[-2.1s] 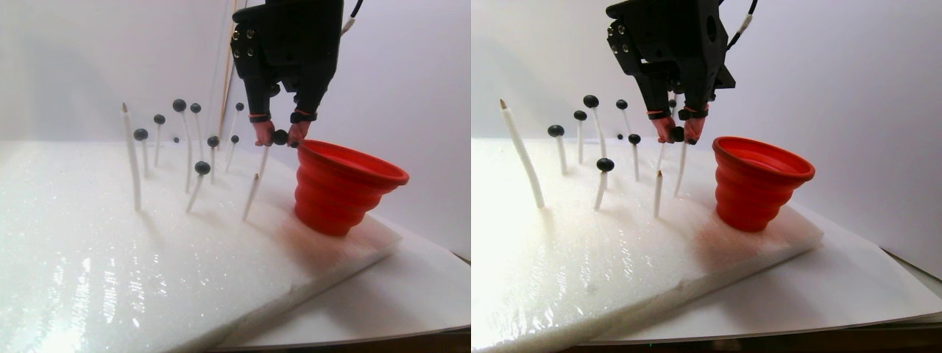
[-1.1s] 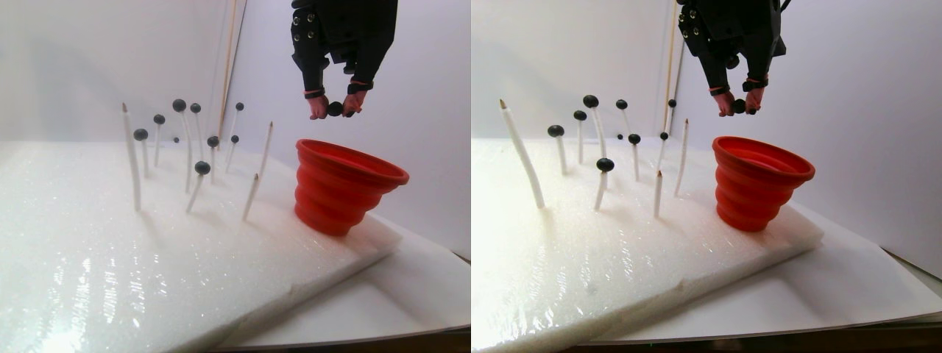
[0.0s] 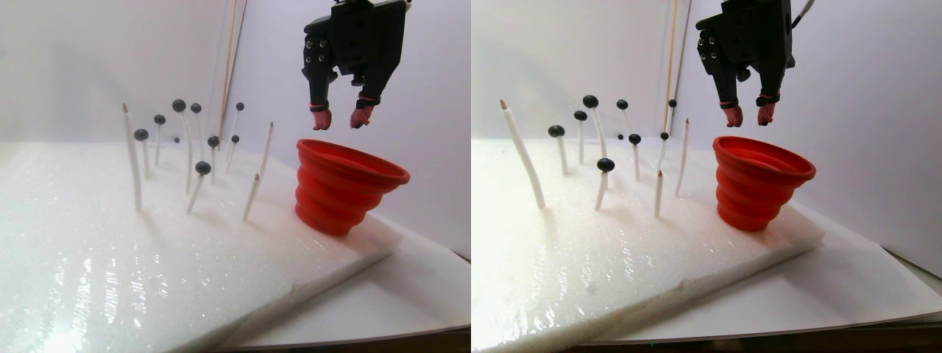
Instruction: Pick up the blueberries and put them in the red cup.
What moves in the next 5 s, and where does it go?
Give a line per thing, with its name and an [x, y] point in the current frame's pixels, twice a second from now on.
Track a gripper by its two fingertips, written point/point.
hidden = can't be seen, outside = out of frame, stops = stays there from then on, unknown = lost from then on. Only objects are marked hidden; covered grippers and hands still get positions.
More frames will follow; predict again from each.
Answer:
black gripper with pink fingertips: [322, 128]/[356, 125] [308, 116]/[339, 115] [286, 107]/[316, 106] [265, 98]/[294, 97] [244, 89]/[272, 90] [231, 94]/[257, 95] [221, 109]/[245, 111] [215, 123]/[239, 126] [210, 132]/[234, 136] [205, 137]/[231, 140] [202, 140]/[228, 142]

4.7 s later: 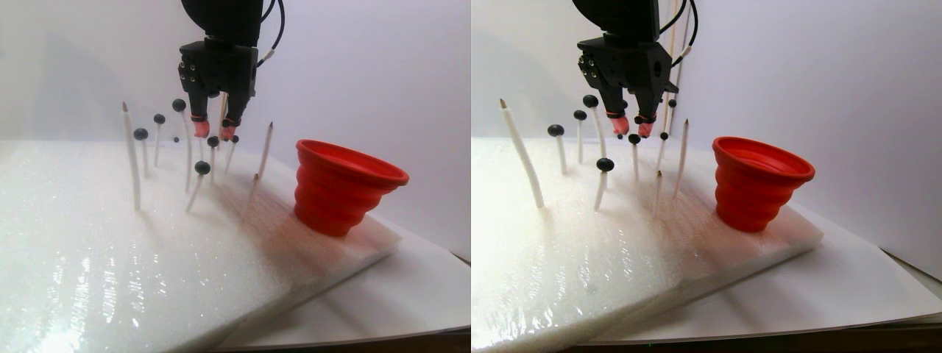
blueberry: [213, 141] [213, 141] [213, 141] [214, 141] [215, 141] [215, 136] [219, 137] [228, 130] [245, 118] [264, 107] [285, 98]
black gripper with pink fingertips: [203, 138]/[230, 140] [201, 142]/[226, 144] [201, 144]/[224, 147] [203, 144]/[224, 147] [205, 144]/[224, 147] [205, 140]/[225, 142] [209, 140]/[230, 142] [218, 133]/[239, 135] [234, 122]/[255, 123] [253, 111]/[275, 111] [273, 103]/[297, 103]

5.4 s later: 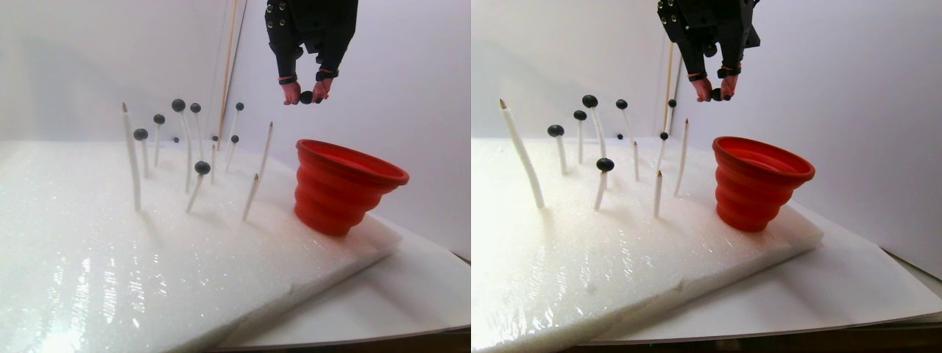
blueberry: [306, 97] [317, 106] [327, 115] hidden hidden hidden hidden hidden hidden hidden hidden
black gripper with pink fingertips: [293, 103]/[318, 101] [303, 112]/[328, 110] [314, 120]/[339, 119] [316, 124]/[343, 123] [311, 124]/[341, 123] [300, 121]/[328, 119] [288, 117]/[316, 115] [275, 106]/[301, 106] [261, 102]/[286, 102] [249, 102]/[273, 103] [241, 107]/[263, 108]

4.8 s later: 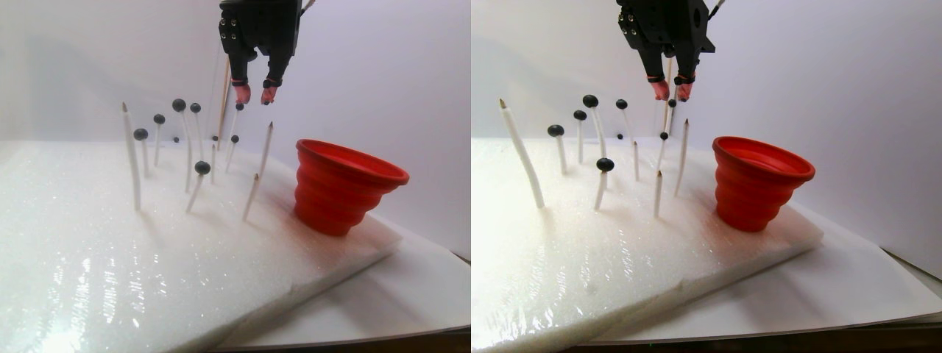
black gripper with pink fingertips: [244, 101]/[266, 103] [237, 115]/[258, 116] [229, 126]/[250, 127] [228, 134]/[249, 136] [226, 133]/[248, 135] [224, 135]/[246, 137] [222, 139]/[244, 140] stops

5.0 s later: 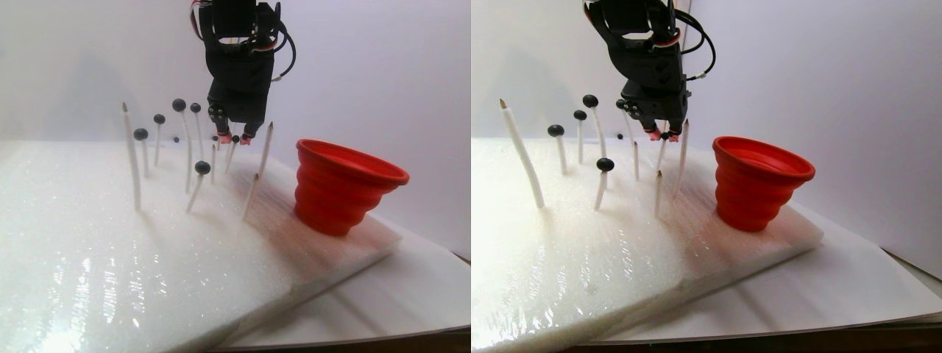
blueberry: [235, 140] [237, 139] [237, 137] [237, 135] [237, 133] [240, 128] [246, 123] [257, 119] [268, 115] [280, 112] [294, 109]
black gripper with pink fingertips: [227, 143]/[244, 144] [227, 141]/[244, 142] [227, 140]/[245, 140] [228, 138]/[245, 139] [229, 136]/[246, 137] [231, 131]/[249, 132] [237, 126]/[255, 128] [247, 122]/[266, 123] [258, 118]/[277, 118] [270, 115]/[290, 115] [284, 113]/[304, 112]

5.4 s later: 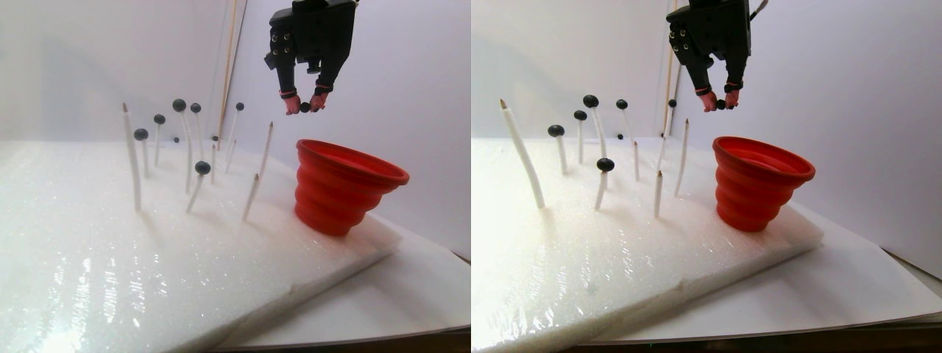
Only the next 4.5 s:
black gripper with pink fingertips: [294, 112]/[315, 110] [305, 112]/[330, 109] [316, 113]/[345, 108] [327, 113]/[361, 107] [312, 108]/[345, 103] [291, 102]/[323, 99] [265, 96]/[298, 94] [240, 90]/[272, 90] [216, 90]/[246, 91] [206, 110]/[234, 112]

